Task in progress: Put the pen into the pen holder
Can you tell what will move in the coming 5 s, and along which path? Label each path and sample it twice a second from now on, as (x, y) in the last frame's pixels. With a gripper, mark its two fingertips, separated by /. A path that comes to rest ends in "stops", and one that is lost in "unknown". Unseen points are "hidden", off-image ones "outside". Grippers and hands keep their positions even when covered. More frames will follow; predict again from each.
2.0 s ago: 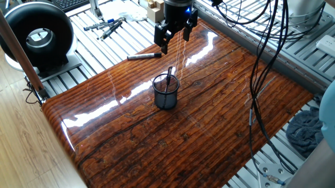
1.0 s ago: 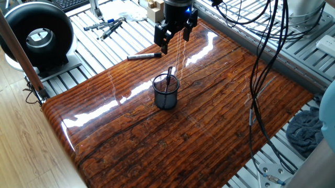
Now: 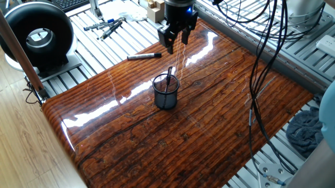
gripper: (177, 50)/(177, 49) (182, 49)/(182, 49) (182, 47)/(182, 47) (166, 49)/(167, 49) (161, 49)/(161, 49) (159, 51)/(159, 51) (158, 52)/(158, 52) (154, 48)/(154, 48) (144, 48)/(145, 46) (143, 49)/(143, 49) (146, 53)/(146, 53)

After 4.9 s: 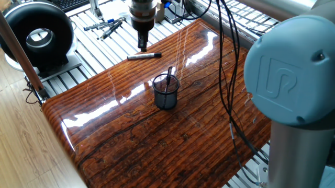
gripper: (144, 51)/(144, 51) (147, 55)/(147, 53) (144, 51)/(144, 48) (138, 50)/(138, 44) (135, 51)/(135, 45) (132, 55)/(133, 48) (131, 56)/(131, 49) (136, 59)/(136, 53) (138, 61)/(138, 54) (134, 60)/(135, 54) (131, 60)/(132, 53)

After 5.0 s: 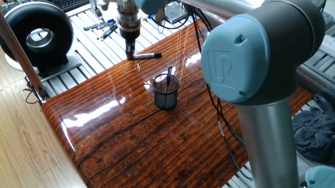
white marker pen with black cap: (144, 56) (144, 56) (144, 57) (144, 62) (140, 69) (139, 70) (143, 64) (145, 59) (149, 59) (151, 57) (152, 54)
gripper: (131, 60)/(132, 53) (130, 60)/(131, 54) (128, 60)/(129, 56) (129, 59)/(129, 59) (126, 67)/(126, 67) (122, 68)/(122, 68) (126, 63)/(127, 63) (129, 57)/(129, 57) (132, 58)/(132, 58) (138, 56)/(138, 56) (136, 53)/(136, 53)

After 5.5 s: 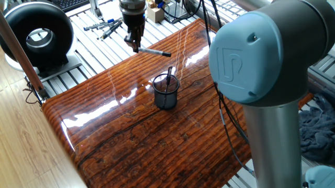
white marker pen with black cap: (154, 52) (153, 46) (152, 45) (148, 40) (135, 39) (124, 39) (124, 39) (125, 38) (129, 37) (132, 37) (134, 36)
gripper: (137, 51)/(137, 51) (136, 45)/(136, 45) (135, 44)/(136, 43) (131, 38)/(131, 38) (113, 32)/(114, 32) (106, 31)/(106, 30) (107, 30)/(107, 30) (108, 29)/(108, 29) (113, 29)/(113, 29) (116, 29)/(116, 29) (117, 29)/(117, 29)

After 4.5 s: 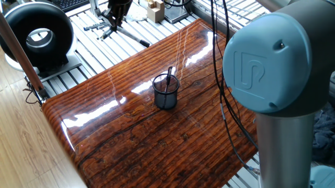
white marker pen with black cap: (132, 37) (134, 36) (137, 36) (138, 37) (136, 40) (136, 45) (139, 51) (144, 58) stops
gripper: (115, 29)/(116, 29) (117, 29)/(117, 29) (120, 29)/(120, 29) (122, 28)/(122, 28) (120, 28)/(120, 28) (120, 33)/(120, 33) (124, 40)/(125, 40) (129, 47)/(129, 47) (131, 50)/(131, 50) (131, 49)/(131, 49) (129, 47)/(129, 46)

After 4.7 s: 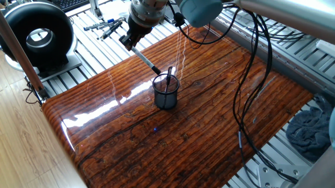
white marker pen with black cap: (146, 60) (143, 59) (143, 59) (147, 61) (153, 64) (154, 65) (152, 64) (144, 58) (143, 59) (144, 62) (150, 69)
gripper: (130, 48)/(130, 48) (128, 46)/(128, 46) (129, 46)/(129, 46) (132, 49)/(132, 49) (138, 53)/(138, 53) (139, 55)/(139, 54) (135, 50)/(135, 50) (128, 45)/(128, 45) (125, 44)/(126, 44) (128, 47)/(128, 47) (132, 53)/(132, 53)

